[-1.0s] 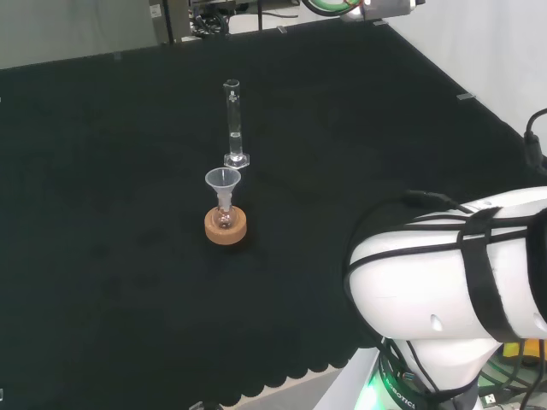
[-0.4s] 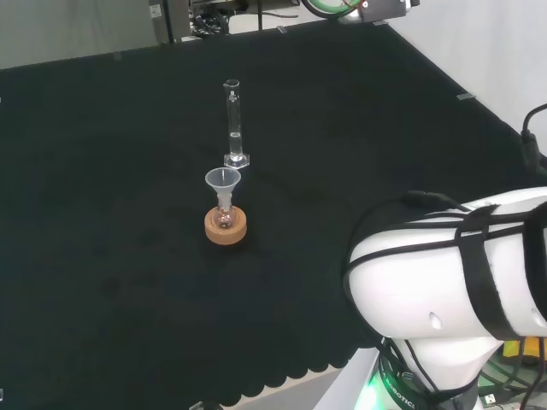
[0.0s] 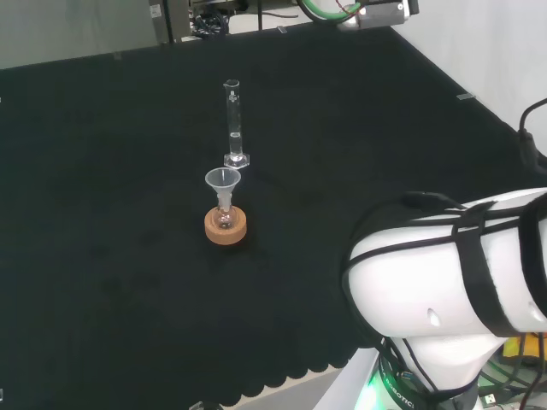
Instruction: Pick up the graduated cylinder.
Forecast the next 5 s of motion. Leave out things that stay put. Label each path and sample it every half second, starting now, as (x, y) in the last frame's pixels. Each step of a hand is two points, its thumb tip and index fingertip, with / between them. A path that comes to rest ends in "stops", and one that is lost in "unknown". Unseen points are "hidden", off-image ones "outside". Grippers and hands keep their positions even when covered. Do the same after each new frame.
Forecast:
white and black robot hand: outside outside (277, 17)/(284, 4) (270, 42)/(275, 14) (262, 56)/(266, 27) (258, 71)/(260, 41) (255, 91)/(254, 62) (249, 106)/(247, 77) (243, 114)/(242, 84) (238, 123)/(236, 92) (234, 126)/(232, 95)

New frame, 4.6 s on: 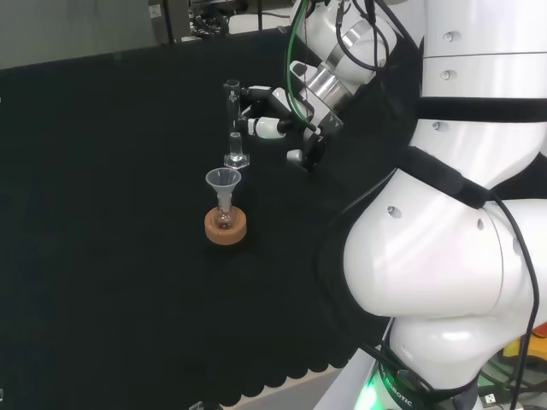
glass graduated cylinder: (234, 125) (234, 125) (234, 125) (234, 125) (234, 125) (234, 125) (235, 125) (236, 125) (237, 123) (241, 116) (247, 108)
white and black robot hand: (237, 125)/(235, 93) (233, 127)/(231, 95) (229, 129)/(227, 97) (224, 132)/(220, 101) (225, 132)/(221, 102) (224, 131)/(221, 103) (225, 130)/(222, 105) (226, 129)/(223, 108) (228, 126)/(224, 110) (229, 119)/(227, 105) (236, 111)/(233, 98)

